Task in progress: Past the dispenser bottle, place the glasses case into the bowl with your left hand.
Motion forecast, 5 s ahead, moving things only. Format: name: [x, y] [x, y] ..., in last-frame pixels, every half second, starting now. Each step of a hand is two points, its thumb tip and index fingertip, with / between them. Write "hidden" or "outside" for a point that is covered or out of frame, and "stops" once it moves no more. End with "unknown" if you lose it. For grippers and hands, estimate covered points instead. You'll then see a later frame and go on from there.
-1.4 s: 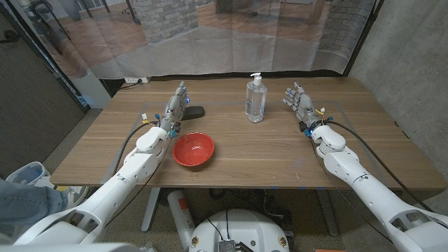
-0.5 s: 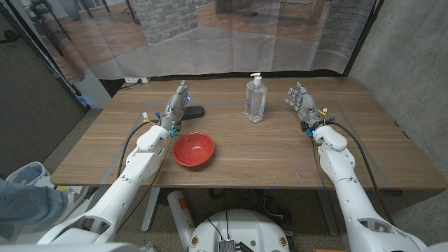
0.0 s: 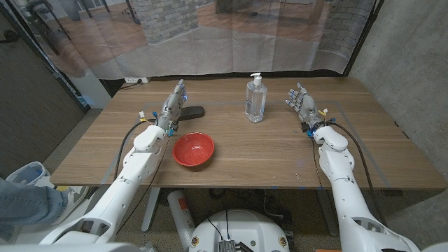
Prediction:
left robot hand: [182, 85]/[183, 80] [179, 83]/[179, 79] [176, 81]/[176, 77] [174, 79]/[172, 76] [174, 79]/[172, 76] [172, 77]/[171, 74] [171, 76]/[169, 73] [173, 76]/[169, 72] [174, 75]/[169, 71] [176, 75]/[170, 71] [179, 76]/[171, 70]

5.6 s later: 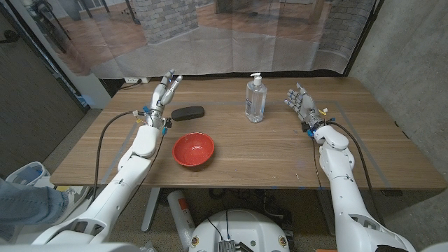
left robot hand: [181, 76]/[173, 70] [185, 79]/[175, 70] [187, 81]/[176, 72] [189, 83]/[178, 72] [192, 86]/[180, 74] [194, 89]/[182, 75] [196, 92]/[182, 76] [197, 96]/[183, 78] [197, 99]/[185, 80] [198, 101]/[186, 82] [199, 104]/[187, 85]

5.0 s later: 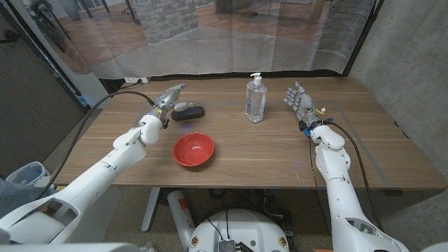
left robot hand: [199, 104]/[187, 85] [198, 108]/[187, 88] [198, 111]/[187, 92] [199, 115]/[188, 95] [199, 117]/[189, 97] [200, 119]/[190, 100] [201, 120]/[191, 102] [201, 121]/[192, 104] [201, 121]/[192, 105] [198, 119]/[192, 105] [197, 118]/[192, 105]

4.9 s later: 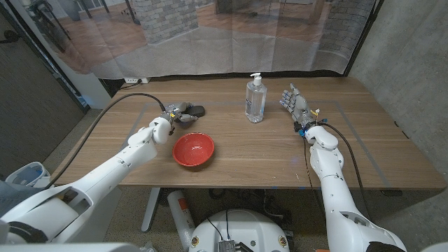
black glasses case: [189, 113] [188, 113] [189, 112] [189, 109] [189, 107] [188, 105] [188, 104] [187, 104] [187, 106] stops
left robot hand: [197, 118]/[192, 105] [196, 119]/[192, 104] [197, 117]/[194, 103] [197, 113]/[194, 99] [196, 111]/[194, 96] [196, 108]/[194, 94] [196, 107]/[193, 92] [195, 108]/[193, 92] [195, 109]/[193, 93] [196, 110]/[194, 92] [198, 112]/[196, 93]

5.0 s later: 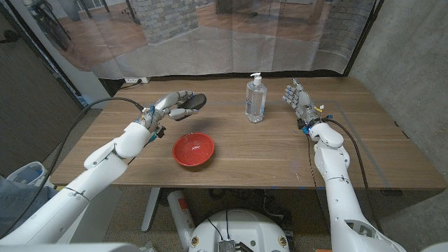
black glasses case: [190, 107] [192, 110] [193, 113] [194, 116] [195, 119] [196, 123] [197, 126] [197, 130] [195, 133] [197, 136] [198, 139]
left robot hand: [198, 111]/[196, 93] [199, 115]/[198, 96] [201, 118]/[199, 99] [201, 122]/[200, 102] [202, 126]/[201, 106] [203, 131]/[203, 110] [204, 134]/[205, 113] [204, 138]/[205, 117] [202, 141]/[203, 120] [203, 143]/[204, 123] [204, 146]/[205, 126]

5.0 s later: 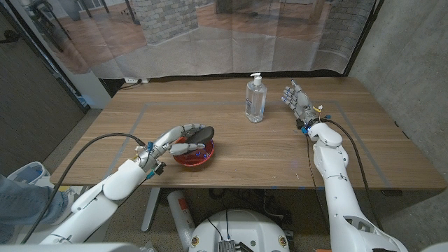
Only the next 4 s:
left robot hand: [204, 146]/[205, 127] [204, 148]/[206, 129] [206, 149]/[207, 130] [206, 148]/[208, 128] [206, 147]/[209, 127] [207, 144]/[210, 125] [207, 141]/[210, 123] [206, 135]/[209, 120] [204, 130]/[206, 116]

